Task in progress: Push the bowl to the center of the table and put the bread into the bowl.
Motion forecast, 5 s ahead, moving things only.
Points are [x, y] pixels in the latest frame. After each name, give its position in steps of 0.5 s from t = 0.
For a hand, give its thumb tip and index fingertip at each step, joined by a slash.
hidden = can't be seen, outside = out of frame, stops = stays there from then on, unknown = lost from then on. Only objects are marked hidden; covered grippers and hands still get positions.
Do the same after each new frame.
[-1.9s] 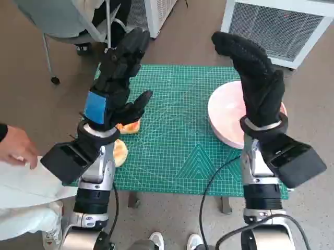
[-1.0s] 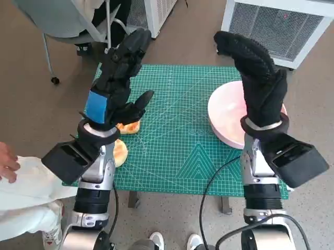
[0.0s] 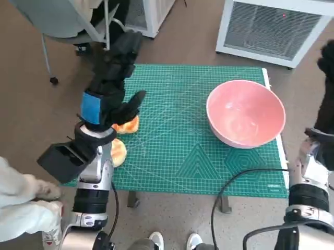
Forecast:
pink bowl: [247, 116] [247, 116] [243, 115] [228, 114] [213, 114] [204, 114] [194, 115] stops
left robot hand: [144, 92]/[140, 33] [143, 91]/[138, 34] [141, 92]/[135, 36] [137, 94]/[130, 37] [132, 96]/[123, 40] [125, 100]/[116, 46] [119, 104]/[109, 51] [103, 109]/[101, 59] [104, 114]/[110, 70] [114, 117]/[123, 80] [117, 119]/[129, 86]
right robot hand: [333, 79]/[330, 43] [333, 84]/[328, 68] [325, 93]/[308, 86] [303, 94]/[280, 89] [287, 88]/[264, 85] [276, 82]/[254, 79] [265, 76]/[243, 73] [275, 50]/[245, 36] [271, 61]/[218, 32] [264, 80]/[198, 46] [266, 82]/[201, 48]

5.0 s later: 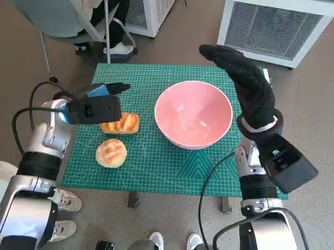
oblong ridged bread: [121, 123] [121, 123] [121, 123] hidden [120, 123] [117, 116] [129, 84] [165, 68] [187, 83] [189, 95] [191, 107]
left robot hand: [117, 119]/[129, 86] [116, 121]/[126, 91] [121, 128]/[132, 99] [125, 133]/[137, 107] [123, 135]/[134, 109] [121, 128]/[130, 103] [133, 98]/[143, 70] [164, 84]/[185, 54] [181, 98]/[204, 69] [171, 107]/[197, 72] [161, 116]/[190, 75]
right robot hand: [266, 82]/[201, 48] [267, 82]/[204, 49] [269, 83]/[206, 50] [270, 84]/[208, 49] [271, 85]/[210, 49] [273, 85]/[211, 50] [275, 86]/[213, 49] [278, 88]/[214, 49] [280, 90]/[217, 52] [282, 92]/[218, 52] [283, 93]/[219, 52]

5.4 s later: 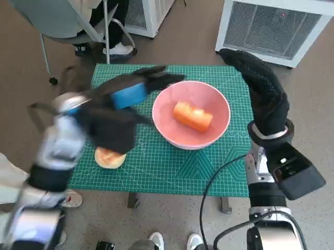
oblong ridged bread: [193, 116] [193, 122] [192, 127] stops
round bread bun: [112, 153] [112, 153] [112, 153] [112, 153] [113, 153] [112, 149] [112, 140] [143, 103] [171, 86] [184, 98] [193, 109]
left robot hand: [153, 124]/[184, 77] [120, 149]/[148, 104] [94, 169]/[120, 127] [102, 171]/[127, 133] [111, 170]/[133, 135] [110, 164]/[130, 139] [113, 154]/[129, 130] [143, 120]/[162, 93] [170, 103]/[191, 76] [181, 110]/[206, 83] [183, 113]/[206, 74]

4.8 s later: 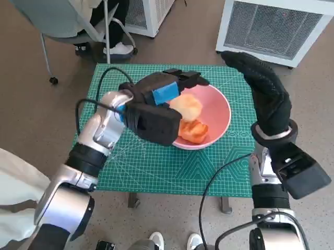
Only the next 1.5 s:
round bread bun: [186, 107] [203, 114] stops
left robot hand: [179, 114]/[209, 83] [189, 110]/[203, 60] [174, 86]/[155, 17] [156, 90]/[139, 29]
right robot hand: [286, 94]/[222, 54] [288, 92]/[225, 52] [296, 81]/[230, 38] [296, 68]/[228, 24]

